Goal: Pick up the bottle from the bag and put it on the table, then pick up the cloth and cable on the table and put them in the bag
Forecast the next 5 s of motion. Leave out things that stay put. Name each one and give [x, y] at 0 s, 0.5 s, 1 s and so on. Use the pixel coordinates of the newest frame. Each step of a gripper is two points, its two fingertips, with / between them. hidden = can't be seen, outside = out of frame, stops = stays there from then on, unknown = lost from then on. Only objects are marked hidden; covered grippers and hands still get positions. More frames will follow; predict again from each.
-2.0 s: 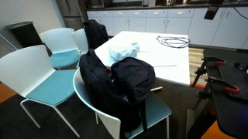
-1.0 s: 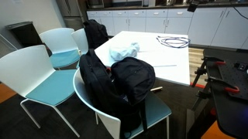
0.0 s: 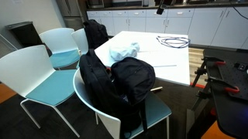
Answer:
gripper: [156, 2]/[158, 13] [152, 5]/[154, 16] [136, 21]/[138, 31] [122, 39]/[126, 49] [114, 52]/[118, 61] [114, 52]/[118, 61] [114, 54]/[118, 64] [115, 58]/[120, 68] [113, 60]/[119, 70] [107, 64]/[114, 73] [103, 69]/[111, 78]

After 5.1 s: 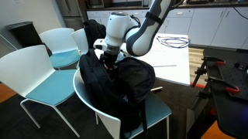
dark water bottle: [115, 89] [115, 89] [115, 89] [115, 90] [115, 90] [116, 87] [117, 83] [118, 82] [118, 86] [117, 90] [115, 89]
gripper: [102, 69]/[110, 78] [102, 73]/[110, 81] [103, 76]/[108, 80] [104, 80]/[107, 82] [107, 79]/[108, 81] [108, 74]/[110, 76] [110, 69]/[112, 71] [112, 65]/[113, 66] [115, 76]/[116, 77] [110, 68]/[114, 73] [107, 61]/[114, 70]

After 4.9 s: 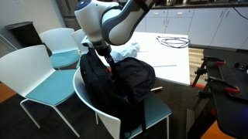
gripper: [108, 60]/[114, 69] [107, 65]/[117, 72] [107, 65]/[119, 68] [104, 66]/[118, 68] [103, 72]/[118, 71] [102, 72]/[116, 71] [100, 71]/[114, 70] [100, 72]/[112, 71] [103, 72]/[108, 72] [104, 73]/[108, 72] [106, 70]/[109, 70]

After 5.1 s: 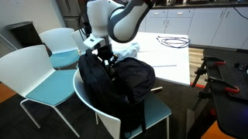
dark water bottle: [115, 87] [114, 79] [113, 66] [113, 56] [115, 47] [119, 37] [124, 27] [129, 19] [133, 19] [133, 22] [130, 25]
gripper: [106, 69]/[109, 69] [106, 59]/[110, 59] [107, 43]/[111, 43] [108, 32]/[112, 32] [109, 21]/[114, 21] [115, 11]/[119, 11] [120, 4]/[125, 4] outside outside [134, 3]/[137, 3] [131, 7]/[133, 7]

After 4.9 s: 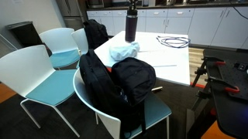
dark water bottle: [131, 24] [127, 27] [124, 30] [124, 31] stops
gripper: [132, 6]/[134, 7] [128, 9]/[131, 10] [125, 14]/[127, 15] [124, 12]/[128, 13] [120, 2]/[130, 5] outside/[129, 0] [112, 5]/[126, 5] [108, 32]/[121, 31] [109, 52]/[120, 51] [110, 53]/[116, 53] [111, 53]/[112, 53]

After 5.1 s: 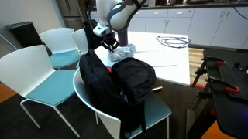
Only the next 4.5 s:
light blue cloth: [122, 53] [118, 53] [116, 45] [115, 42] [112, 55] [114, 67] [116, 72] [117, 72] [116, 74] [119, 78]
gripper: [111, 53]/[112, 53] [110, 48]/[111, 48] [111, 38]/[112, 38] [119, 31]/[120, 31] [112, 49]/[113, 49] [114, 70]/[116, 70] [109, 68]/[117, 64] [97, 59]/[111, 58] [102, 66]/[106, 66] [113, 73]/[113, 73]

